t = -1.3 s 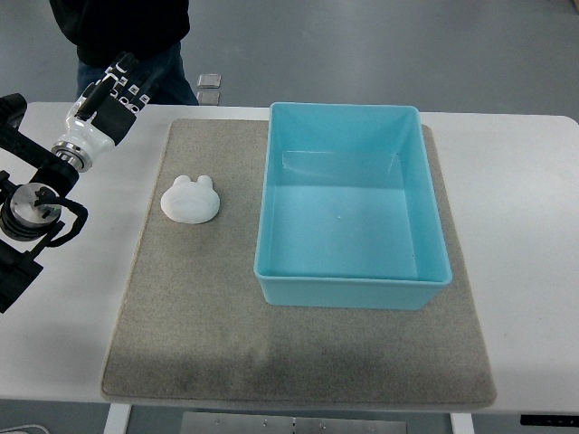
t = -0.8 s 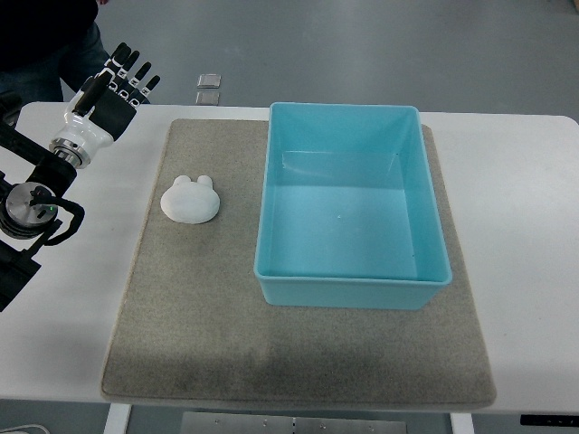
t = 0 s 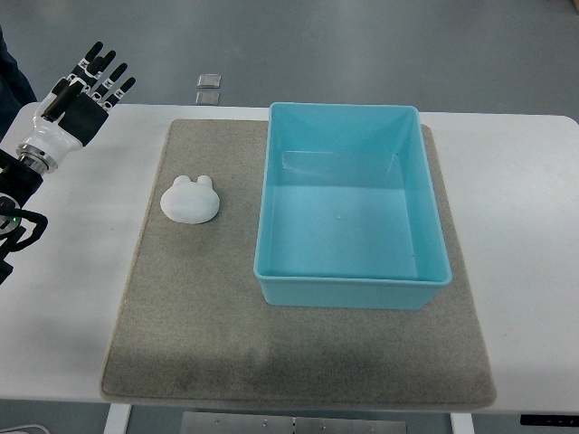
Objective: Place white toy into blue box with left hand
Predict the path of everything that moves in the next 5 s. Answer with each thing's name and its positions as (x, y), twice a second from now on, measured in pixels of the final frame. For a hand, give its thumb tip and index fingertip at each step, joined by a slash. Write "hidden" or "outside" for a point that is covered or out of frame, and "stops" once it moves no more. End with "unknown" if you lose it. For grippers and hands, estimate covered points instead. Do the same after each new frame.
white bunny plush toy: (190, 201) (190, 201) (190, 201) (190, 201) (190, 201) (190, 201) (191, 201) (192, 202) (194, 196) (191, 161) (285, 132)
black and white robot hand: (100, 59)/(100, 43) (136, 79)/(131, 51) (173, 99)/(163, 58) (208, 120)/(194, 66) (205, 185)/(217, 121) (187, 207)/(214, 148) (169, 215)/(200, 164) (172, 221)/(199, 185) (182, 210)/(205, 180) (184, 168)/(201, 145) (276, 140)/(294, 113)

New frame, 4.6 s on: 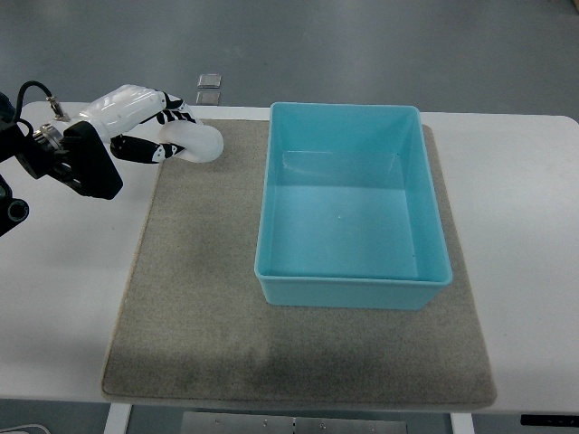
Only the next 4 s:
white bunny plush toy: (191, 141) (305, 130) (347, 198) (341, 214) (344, 218) stops
black and white robot hand: (184, 148)/(199, 124) (295, 139)/(314, 111) (337, 204)/(359, 181) (316, 231)/(364, 159) (309, 136)/(318, 49) (238, 50)/(217, 3) (173, 27)/(152, 22) (157, 42)/(141, 44) (148, 54)/(131, 57)

